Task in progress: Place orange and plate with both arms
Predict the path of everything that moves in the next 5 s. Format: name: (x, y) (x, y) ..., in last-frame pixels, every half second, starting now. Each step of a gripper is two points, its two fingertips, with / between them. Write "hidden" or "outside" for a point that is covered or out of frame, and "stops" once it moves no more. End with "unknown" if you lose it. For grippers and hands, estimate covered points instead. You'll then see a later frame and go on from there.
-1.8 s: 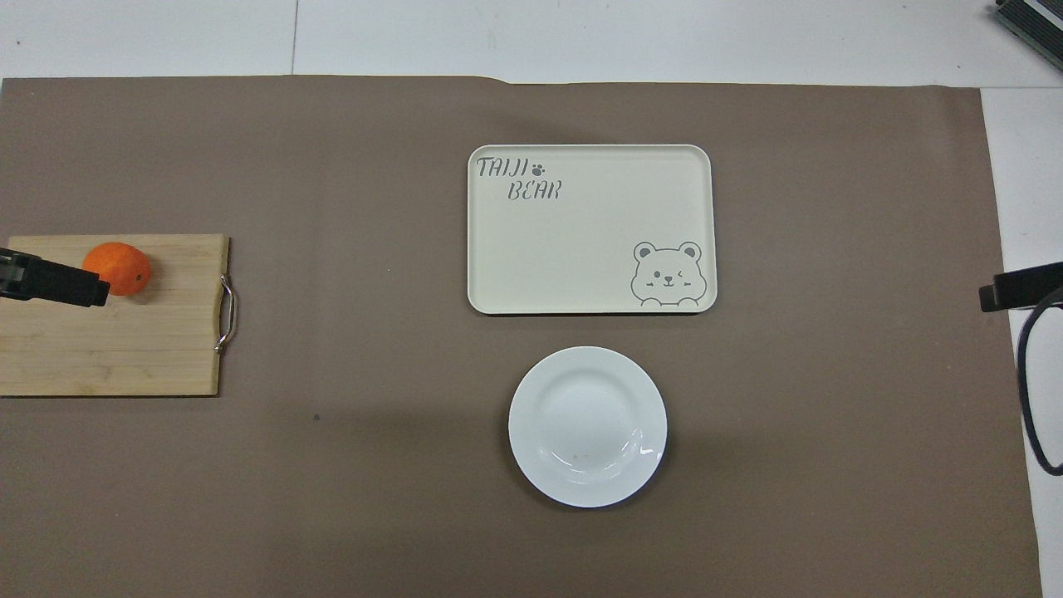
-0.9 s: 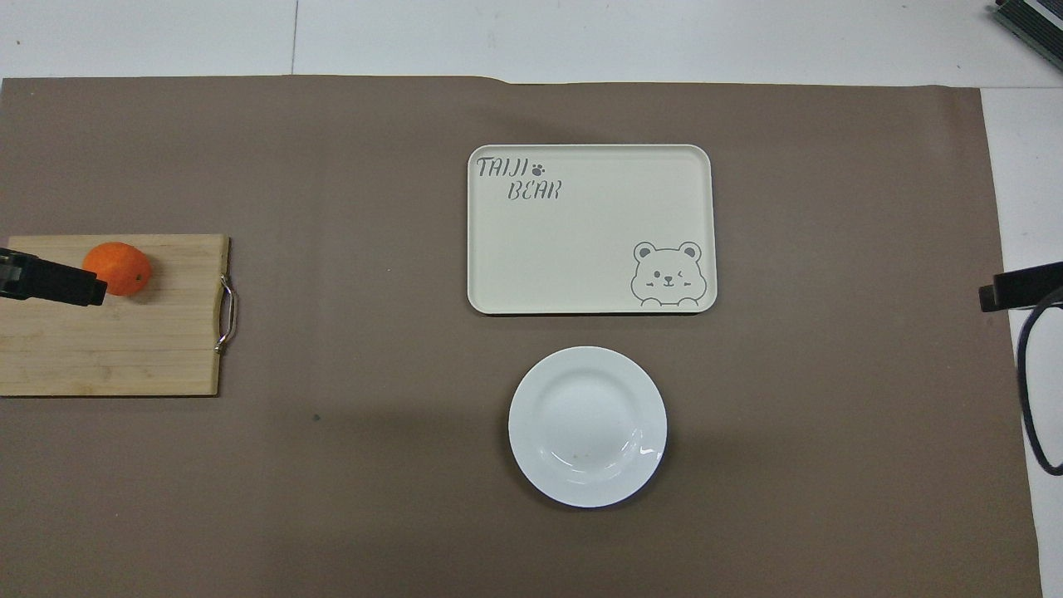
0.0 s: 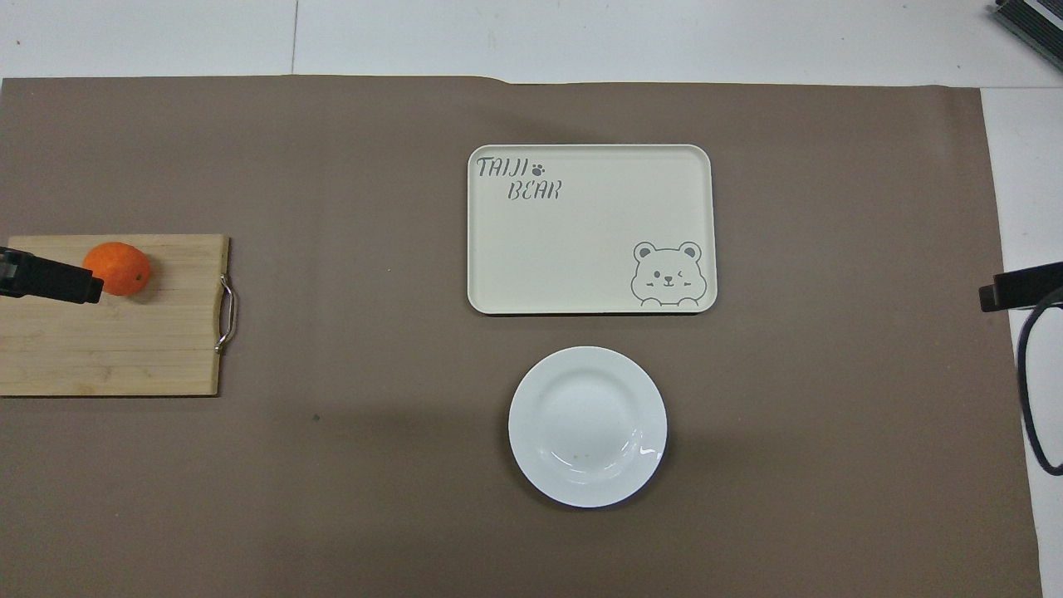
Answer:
robot's left gripper: (87, 289)/outside (79, 282)/outside (67, 275)/outside (57, 249)/outside (82, 241)/outside (95, 242)/(14, 232) (115, 254)/(42, 243) (118, 254)/(51, 242) (130, 244)/(66, 231) (150, 264)/(90, 251) (151, 258)/(104, 251)

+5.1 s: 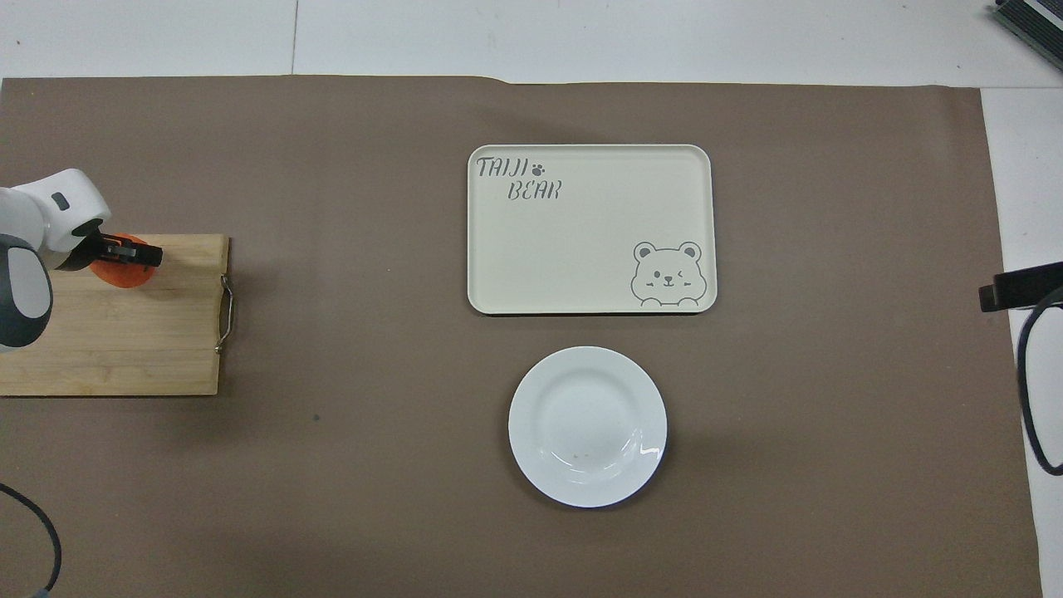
orange: (123, 261) (226, 255) (340, 265) (485, 322) hidden hidden (570, 402) stops
robot's left gripper: (152, 254)/(105, 246) (209, 229)/(157, 221) (374, 247)/(324, 242) (517, 306)/(466, 305) (595, 365)/(546, 359) (610, 405)/(550, 395) (608, 377)/(543, 369) (505, 305)/(436, 297) (317, 260)/(240, 246) (192, 257)/(103, 241) (137, 278)/(42, 260)
robot's right gripper: outside/(991, 299) outside/(991, 299) outside/(991, 299) outside/(991, 299) outside/(991, 299) outside/(991, 299) outside/(991, 299) outside/(991, 299) outside/(992, 303) (1031, 302)/(943, 307) (894, 301)/(826, 305)

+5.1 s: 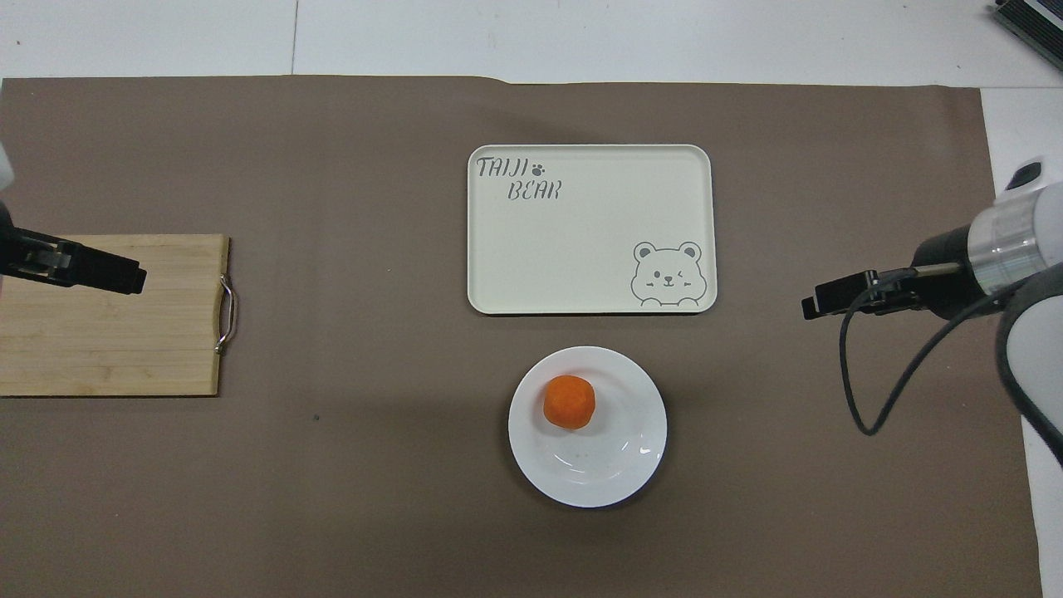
orange: (568, 402) (568, 402) (568, 402) (568, 402) (568, 402) (568, 402) (568, 402) (560, 401) (550, 398) (552, 376) (559, 317)
white round plate: (588, 427) (588, 427) (588, 427) (588, 427) (588, 427) (588, 427) (588, 427) (581, 426) (576, 421) (581, 398) (587, 342)
robot's right gripper: (869, 306)/(805, 309) (777, 333)/(730, 338) (715, 371)/(679, 374) (682, 398)/(647, 399) (673, 414)/(640, 415) (665, 430)/(633, 429) (657, 433)/(632, 432) (640, 433)/(638, 433) (636, 426)/(634, 426) (645, 408)/(643, 408) (655, 353)/(654, 353)

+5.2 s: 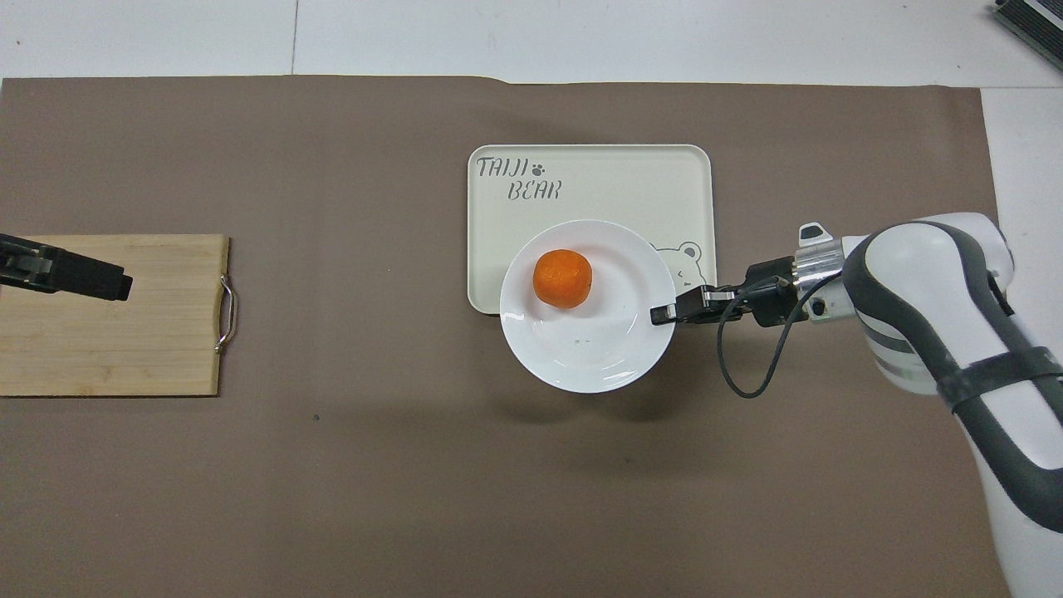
orange: (561, 279) (567, 248) (560, 214) (546, 191) (548, 226) (554, 208) (557, 202) stops
white round plate: (588, 306) (596, 243) (583, 198) (580, 196) (581, 210) stops
robot's right gripper: (654, 318)/(653, 318) (669, 249)/(667, 248) (640, 216)/(638, 215) (638, 214)/(637, 213) (638, 226)/(637, 225) (650, 224)/(640, 219) (711, 216)/(672, 212) (785, 198)/(729, 202) (828, 196)/(760, 201) (937, 207)/(854, 212) (1036, 266)/(943, 260)

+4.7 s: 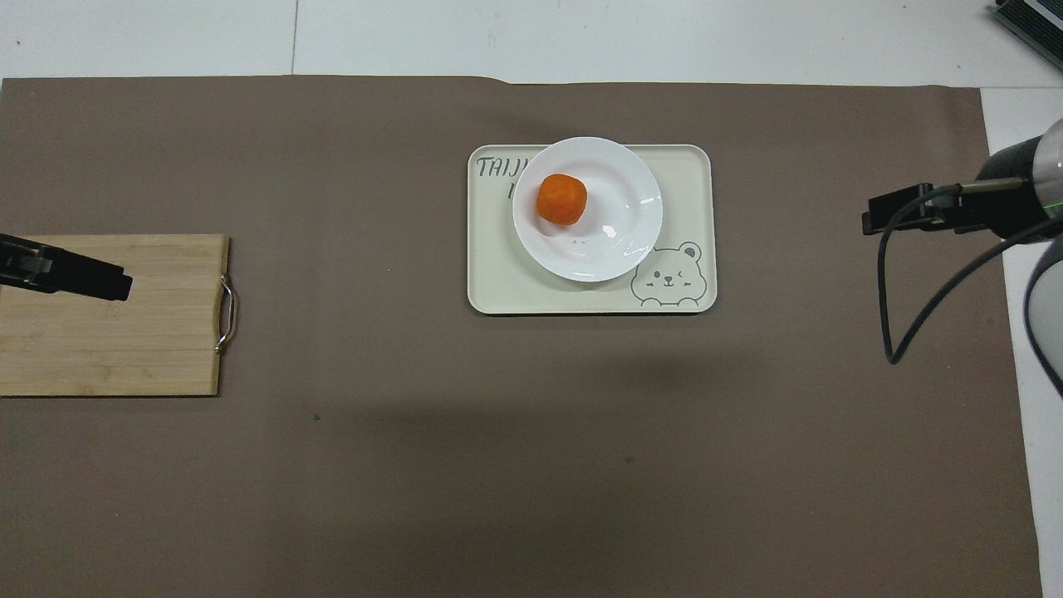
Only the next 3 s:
robot's right gripper: (956, 222)/(870, 223) (1060, 289)/(965, 282) outside/(988, 318) outside/(1002, 318) stops

